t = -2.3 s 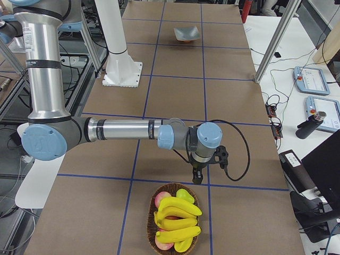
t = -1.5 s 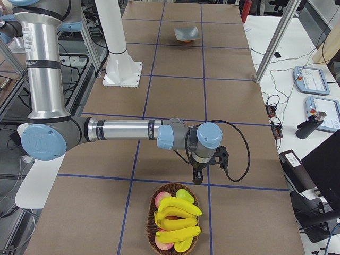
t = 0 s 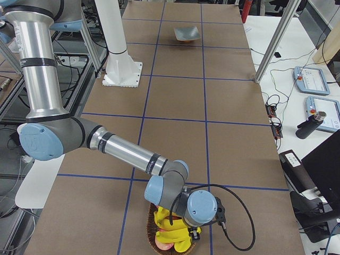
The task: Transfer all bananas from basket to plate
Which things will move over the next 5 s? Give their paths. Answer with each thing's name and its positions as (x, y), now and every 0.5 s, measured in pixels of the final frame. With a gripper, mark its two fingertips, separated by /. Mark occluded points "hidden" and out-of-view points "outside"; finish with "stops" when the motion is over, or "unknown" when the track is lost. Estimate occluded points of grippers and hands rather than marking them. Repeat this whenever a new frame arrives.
yellow banana: (178, 235) (178, 235) (178, 235) (178, 235) (178, 235) (178, 235) (178, 235) (178, 234) (178, 234) (186, 217) (195, 201)
robot's right gripper: (187, 208)/(191, 232) (189, 220)/(193, 244) (189, 222)/(193, 246) (191, 219)/(195, 242) (195, 220)/(199, 243) (194, 220)/(198, 243) (192, 222)/(196, 243) (190, 223)/(193, 242) (190, 223)/(192, 239) (195, 218)/(196, 228) (200, 210)/(202, 220)

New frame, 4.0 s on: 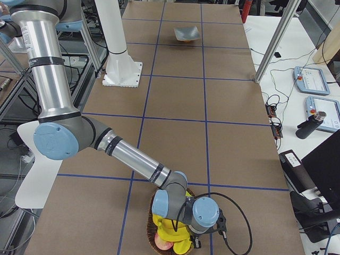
yellow banana: (177, 234) (186, 218) (194, 201) (203, 185) (212, 137) (207, 104) (200, 76) (194, 62) (189, 51) (186, 45) (182, 39)
robot's left gripper: outside outside outside outside outside outside/(206, 0) (205, 11)/(207, 12) (198, 22)/(202, 21) (192, 26)/(195, 24) (187, 28)/(188, 25) (183, 33)/(184, 29)
robot's right gripper: (190, 223)/(192, 239) (194, 218)/(196, 229) (200, 211)/(201, 221) (217, 181)/(219, 190) (227, 135)/(229, 143) (217, 95)/(217, 101) (209, 73)/(208, 79) (200, 59)/(199, 64) (195, 47)/(194, 53) (193, 40)/(193, 46) (192, 35)/(192, 42)

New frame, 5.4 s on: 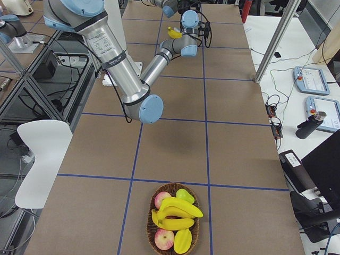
yellow banana: (180, 35) (179, 34) (179, 34) (179, 34) (179, 34) (183, 32) (188, 29) (192, 25) (196, 19) (194, 21) (191, 26)
robot's left gripper: (182, 35)/(182, 30) (181, 37)/(182, 32) (181, 39)/(182, 34) (181, 40)/(182, 38) (181, 40)/(182, 38) (182, 41)/(182, 39) (186, 38)/(187, 36) (190, 27)/(192, 26) (195, 21)/(196, 21) (192, 23)/(193, 23) (189, 28)/(190, 29)
robot's right gripper: (192, 33)/(191, 40) (191, 31)/(191, 38) (192, 31)/(191, 38) (191, 32)/(191, 38) (193, 30)/(192, 38) (195, 26)/(193, 41) (203, 38)/(200, 53) (208, 65)/(206, 80) (212, 91)/(211, 105) (213, 99)/(213, 114) (213, 101)/(213, 116)

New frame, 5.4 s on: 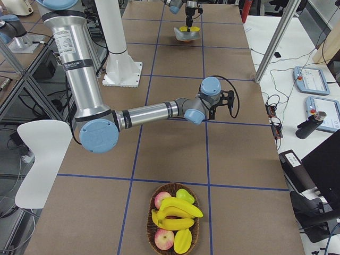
robot's left gripper: (187, 31)/(188, 32) (188, 28)/(190, 30) (195, 18)/(197, 19) (202, 7)/(203, 9) outside stops
robot's right gripper: (213, 101)/(213, 116) (215, 102)/(214, 117) (222, 120)/(224, 135) (215, 153)/(219, 170) (205, 180)/(208, 198) (205, 187)/(205, 203) (201, 186)/(201, 201) (199, 194)/(199, 210) (197, 201)/(196, 216) (195, 203)/(194, 218) (193, 206)/(192, 220)

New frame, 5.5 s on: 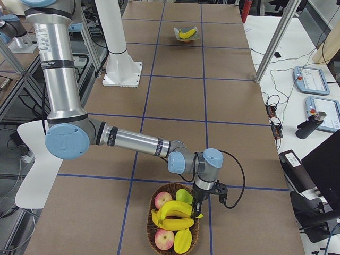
yellow banana: (180, 208) (192, 186) (204, 164) (216, 141) (209, 110) (201, 79) (195, 53) (194, 47) (194, 41) (194, 39) (194, 37)
robot's left gripper: outside outside outside (209, 3)/(209, 5) (208, 16)/(210, 18) (202, 27)/(205, 28) (198, 33)/(202, 33) (195, 35)/(199, 36) (194, 34)/(198, 33) (193, 32)/(196, 30) (191, 31)/(195, 27)
robot's right gripper: (193, 210)/(193, 217) (197, 209)/(197, 215) (204, 201)/(204, 208) (227, 144)/(228, 150) (223, 102)/(223, 106) (213, 75)/(212, 79) (206, 57)/(203, 59) (204, 52)/(201, 55) (204, 47)/(200, 50) (202, 44)/(199, 47) (201, 41)/(198, 45)

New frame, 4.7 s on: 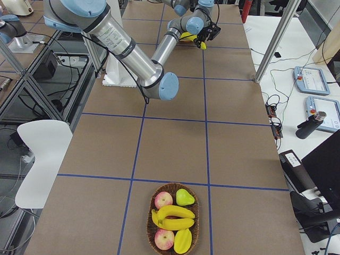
robot's left gripper: (192, 32)/(195, 28) (191, 31)/(194, 27) (189, 31)/(192, 26) (183, 33)/(186, 28) (180, 34)/(183, 29) (182, 35)/(185, 31) (182, 34)/(184, 31) (182, 34)/(184, 32) (182, 34)/(184, 32) (183, 35)/(185, 33) (188, 30)/(190, 29)
robot's right gripper: (202, 44)/(199, 47) (200, 39)/(197, 43) (200, 37)/(197, 41) (201, 37)/(197, 41) (200, 37)/(197, 41) (200, 37)/(197, 41) (200, 38)/(197, 42) (200, 38)/(197, 42) (202, 35)/(196, 42) (205, 33)/(197, 43) (218, 46)/(209, 56)

